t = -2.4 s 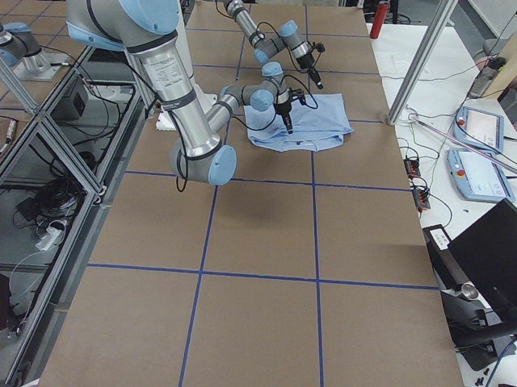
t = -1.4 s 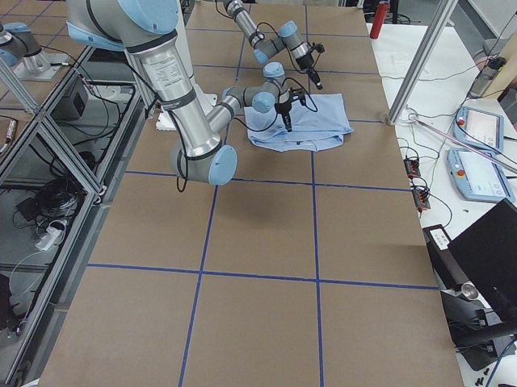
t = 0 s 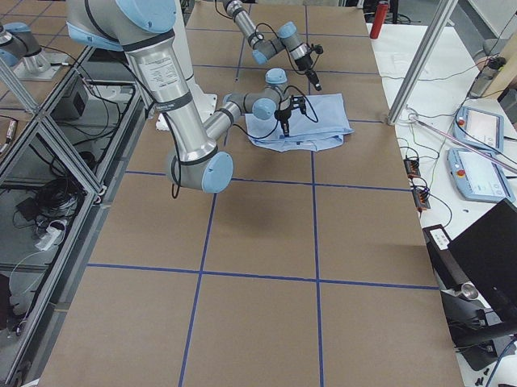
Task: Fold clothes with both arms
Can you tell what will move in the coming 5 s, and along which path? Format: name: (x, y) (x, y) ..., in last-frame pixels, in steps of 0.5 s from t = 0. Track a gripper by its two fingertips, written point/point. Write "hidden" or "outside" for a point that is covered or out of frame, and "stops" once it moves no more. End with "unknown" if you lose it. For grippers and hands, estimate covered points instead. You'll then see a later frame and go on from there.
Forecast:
robot's left gripper: (319, 89)/(321, 90) (319, 89)/(321, 90) (318, 84)/(320, 85) (315, 78)/(316, 79) stops
robot's right gripper: (287, 136)/(287, 136) (285, 135)/(285, 136) (282, 121)/(280, 132) (275, 122)/(267, 135) (264, 128)/(256, 140) (261, 128)/(253, 141) (259, 133)/(253, 143) (258, 134)/(252, 144) (257, 136)/(251, 145) (257, 137)/(251, 146) (251, 144)/(250, 145)

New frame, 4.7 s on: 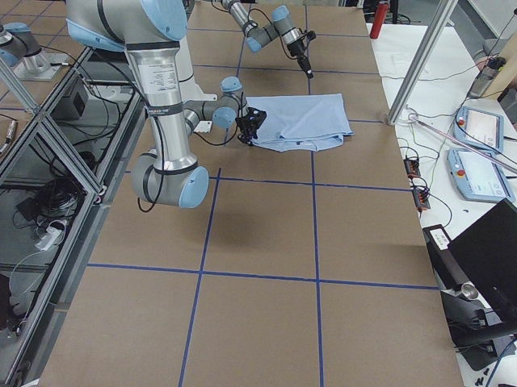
light blue shirt: (299, 123) (297, 123) (294, 124) (291, 124) (290, 125) (289, 125) (289, 125) (282, 122) (273, 119) (275, 119) (281, 120)
robot's left gripper: (311, 78)/(313, 78) (311, 78)/(313, 78) (309, 76)/(311, 76) (283, 77)/(285, 76) (246, 91)/(249, 92) (235, 98)/(238, 99) (235, 99)/(238, 101) (239, 98)/(239, 98) (229, 82)/(229, 82) (238, 65)/(239, 65) (268, 65)/(268, 65)
robot's right gripper: (255, 139)/(251, 146) (250, 143)/(249, 144) (249, 136)/(248, 136) (244, 135)/(244, 135) (242, 135)/(241, 136) (241, 136)/(241, 136) (241, 135)/(241, 136) (241, 135)/(241, 135) (232, 125)/(232, 126) (242, 113)/(242, 113) (270, 111)/(270, 111)

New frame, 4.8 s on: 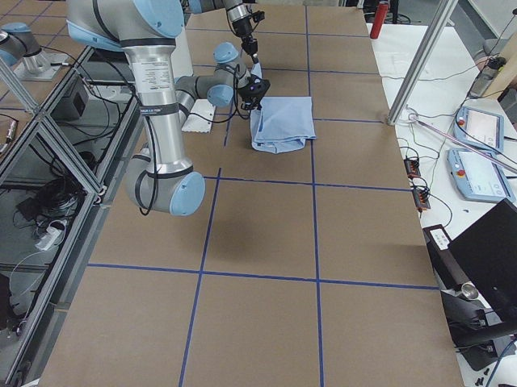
light blue shirt: (279, 120) (284, 121) (288, 121) (291, 121) (295, 122) stops
robot's left gripper: (258, 63)/(258, 63) (282, 69)/(282, 69) (314, 82)/(314, 82) (333, 76)/(335, 78) (320, 59)/(320, 61) (320, 10)/(319, 13) outside outside outside outside outside
robot's right gripper: (261, 109)/(261, 110) (285, 115)/(284, 116) (312, 129)/(311, 130) (345, 139)/(342, 151) (345, 159)/(343, 177) (347, 193)/(350, 215) (322, 207)/(325, 233) (299, 208)/(300, 233) (284, 217)/(284, 242) (278, 219)/(278, 244) (277, 219)/(276, 244)

